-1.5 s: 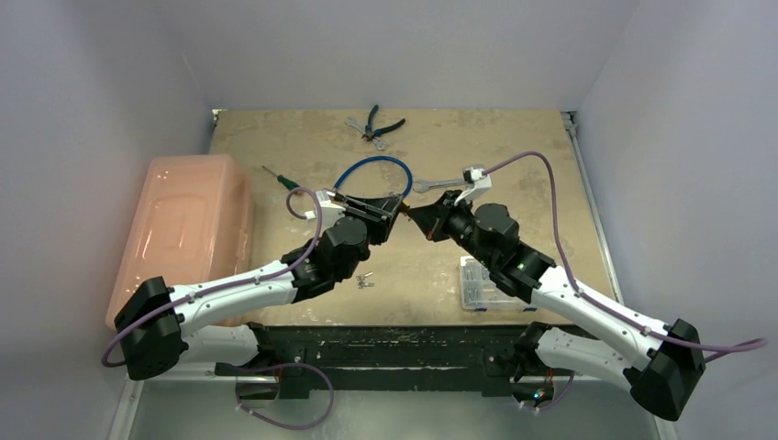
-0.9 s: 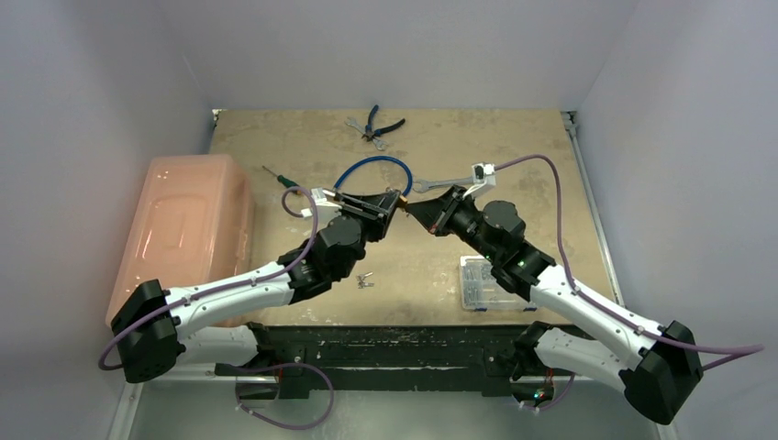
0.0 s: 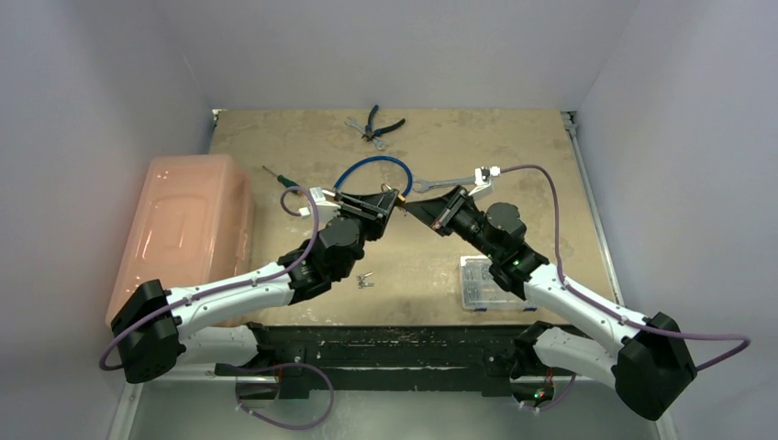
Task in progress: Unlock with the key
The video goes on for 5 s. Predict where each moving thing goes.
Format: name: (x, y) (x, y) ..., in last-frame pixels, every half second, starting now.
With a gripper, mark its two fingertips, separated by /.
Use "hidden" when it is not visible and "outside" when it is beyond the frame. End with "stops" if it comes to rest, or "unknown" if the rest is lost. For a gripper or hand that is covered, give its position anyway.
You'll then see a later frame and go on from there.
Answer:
robot's right gripper: (407, 204)/(407, 204) (411, 206)/(411, 206) (415, 208)/(426, 207) (415, 214)/(427, 210) (414, 216)/(422, 212) (413, 216)/(419, 213) (415, 213)/(415, 213) (413, 211)/(413, 211) (406, 211)/(406, 211) (404, 212)/(404, 212) (411, 218)/(425, 213)

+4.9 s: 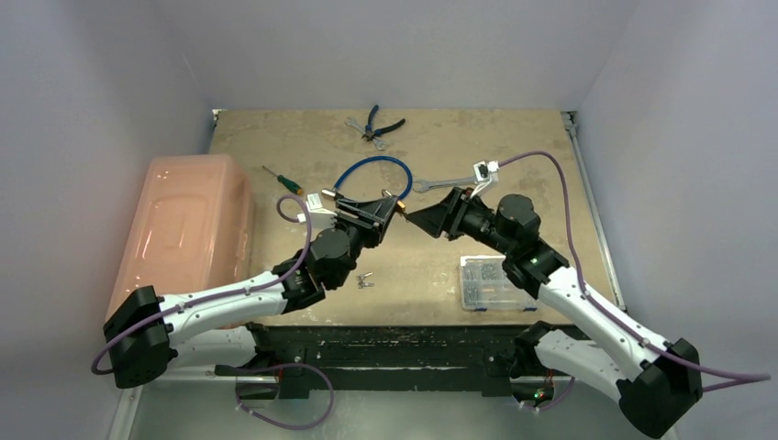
brass padlock: (397, 203) (402, 203) (401, 202) (400, 200) (402, 199) (407, 199) (408, 207) (399, 217) (396, 223) stops
robot's left gripper: (393, 206)/(395, 197) (397, 206)/(399, 197) (401, 208)/(403, 198) (401, 208)/(403, 198) (400, 208)/(402, 198) (395, 213)/(400, 189) (382, 213)/(386, 206) (388, 217)/(391, 215) (391, 217)/(392, 216) (390, 212)/(391, 210) (397, 214)/(399, 211)
robot's right gripper: (409, 215)/(419, 213) (412, 217)/(433, 207) (401, 214)/(423, 203) (400, 207)/(419, 201) (404, 204)/(406, 203) (410, 203)/(413, 203) (412, 212)/(414, 211) (404, 223)/(406, 221) (401, 226)/(402, 225) stops

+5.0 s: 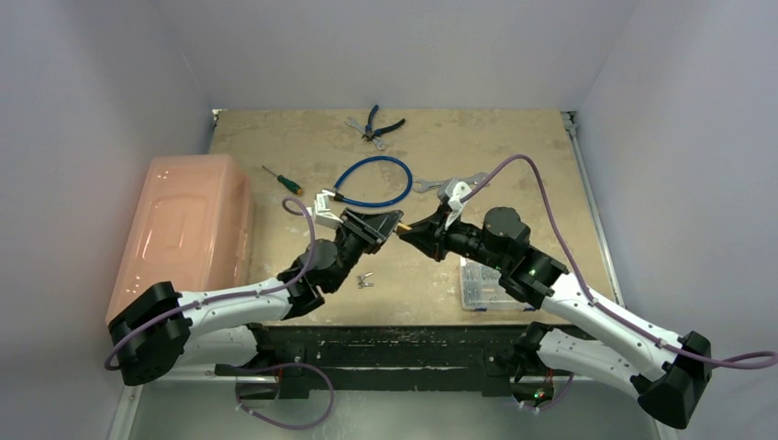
robot's left gripper: (397, 214)/(400, 211) (383, 223)/(395, 213) (379, 229)/(393, 220) (346, 221)/(376, 212) (288, 209)/(328, 208) (274, 215)/(316, 218) (272, 214)/(314, 217) stops
robot's right gripper: (402, 231)/(404, 228) (407, 236)/(408, 233) (407, 238)/(408, 236) (409, 230)/(411, 228) (401, 230)/(403, 229) (396, 223)/(398, 223) (393, 219)/(394, 219) (393, 221)/(394, 221) (390, 217)/(397, 221) (400, 206)/(423, 214) (400, 182)/(429, 189)

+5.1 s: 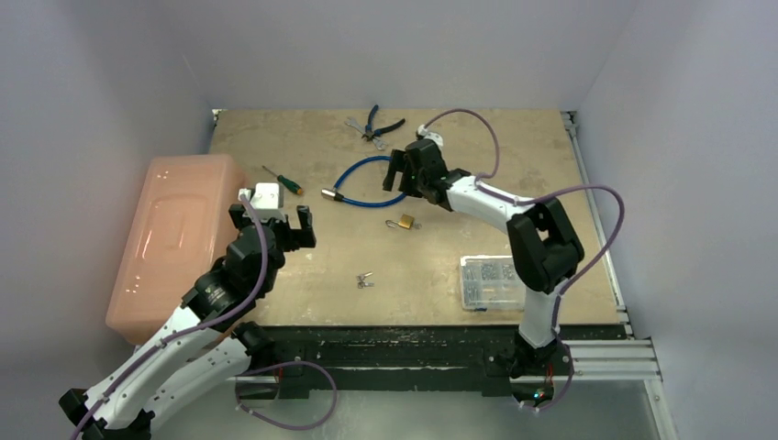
blue cable lock: (372, 181) (372, 181) (372, 181) (358, 192) (351, 204) (349, 212) (349, 212) (355, 211) (373, 208) (390, 206) (406, 203)
robot's right gripper: (386, 183)/(415, 189) (360, 178)/(389, 190) (371, 188)/(396, 200) (384, 198)/(385, 198) (380, 196)/(380, 196) (371, 190)/(376, 186) (357, 181)/(388, 176) (351, 225)/(379, 227) (368, 228)/(374, 228) (399, 220)/(399, 220) (439, 221)/(440, 221)

